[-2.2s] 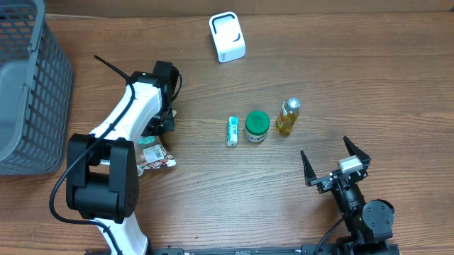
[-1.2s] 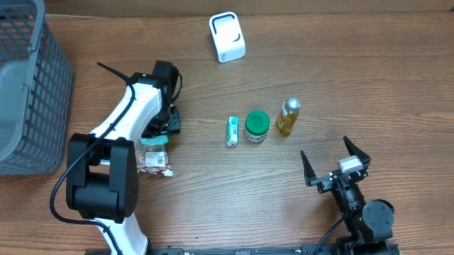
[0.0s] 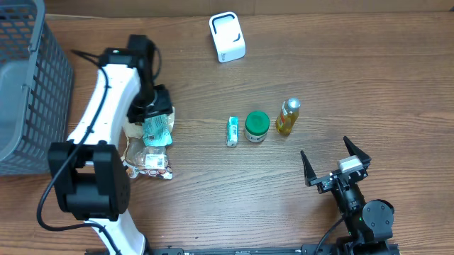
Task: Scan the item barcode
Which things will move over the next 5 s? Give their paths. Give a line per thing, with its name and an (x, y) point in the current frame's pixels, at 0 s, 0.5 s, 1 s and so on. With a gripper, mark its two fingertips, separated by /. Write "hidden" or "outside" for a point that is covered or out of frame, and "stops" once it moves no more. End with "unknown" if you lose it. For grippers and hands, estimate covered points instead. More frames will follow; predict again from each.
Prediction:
flat teal packet: (157, 126) (158, 126) (159, 127) (159, 127) (161, 127) (167, 125) (175, 115) (195, 121) (196, 126) stops
robot's left gripper: (143, 121)/(165, 115) (135, 128)/(160, 120) (143, 138)/(167, 129) (145, 138)/(167, 130) (148, 137)/(164, 132) (156, 129)/(156, 129) (170, 112)/(170, 112) (182, 122)/(190, 120) (182, 121)/(187, 120) (195, 125)/(196, 125) (191, 136)/(198, 135)

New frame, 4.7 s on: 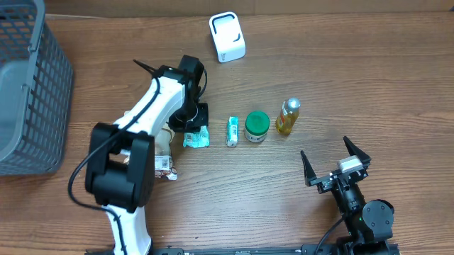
robot's left gripper: (195, 131)/(196, 131) (190, 135)/(198, 135) (182, 125)/(196, 124) (182, 134)/(186, 134) (172, 137)/(172, 137) (163, 166)/(163, 166) (157, 177)/(157, 177) (154, 170)/(154, 170) (159, 176)/(159, 176) (163, 178)/(163, 178) (158, 164)/(158, 164)

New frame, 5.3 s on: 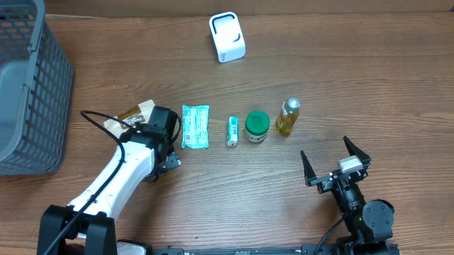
brown and white snack pouch: (143, 140) (143, 138) (144, 132) (145, 126) stops
robot's left gripper: (155, 166)/(155, 166) (146, 168)/(146, 168) (144, 151)/(144, 151) (136, 155)/(136, 155) (120, 106)/(141, 94) (114, 109)/(147, 91) stops
robot's right gripper: (304, 152)/(342, 138) (304, 152)/(342, 138) (304, 152)/(342, 138) (304, 152)/(342, 138) (304, 152)/(342, 138) (304, 152)/(342, 138) (310, 148)/(349, 136) (312, 149)/(354, 133) (342, 165)/(398, 140) (320, 146)/(363, 114) (314, 96)/(354, 69)

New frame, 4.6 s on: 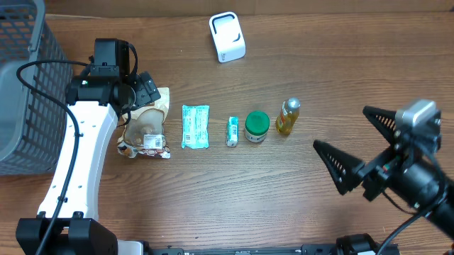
robot's right gripper: (320, 140)/(362, 109) (312, 88)/(352, 62) (317, 67)/(362, 35) (305, 54)/(345, 38) (300, 67)/(336, 74) (301, 73)/(336, 82) (299, 77)/(331, 85) (283, 91)/(313, 93) (275, 99)/(306, 97) stops

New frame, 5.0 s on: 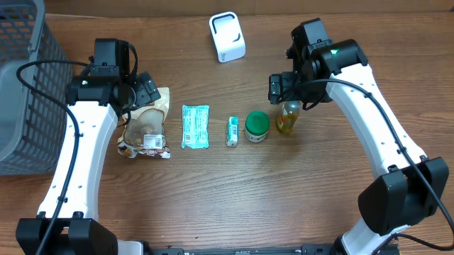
robot's right gripper: (272, 98)/(307, 96) (280, 102)/(316, 101) (281, 102)/(317, 102) stops

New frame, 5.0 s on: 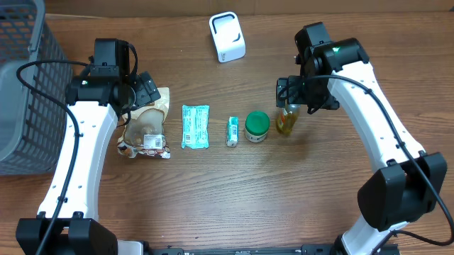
bottle of yellow liquid: (287, 118) (287, 118) (287, 118) (287, 118) (287, 118) (288, 117) (291, 117) (292, 117) (286, 113) (273, 108) (263, 101)
green-lidded jar: (257, 126) (257, 126) (257, 126) (257, 126) (257, 126) (257, 126) (257, 126) (257, 126) (252, 126) (245, 126) (245, 126)
robot's right gripper: (281, 103)/(316, 105) (281, 102)/(314, 104) (280, 106)/(311, 108) (281, 108)/(307, 110) (281, 109)/(305, 110) (285, 109)/(300, 110) (289, 112)/(300, 112) (294, 103)/(303, 106) (292, 101)/(301, 105) (282, 95)/(289, 98) (274, 86)/(278, 91)

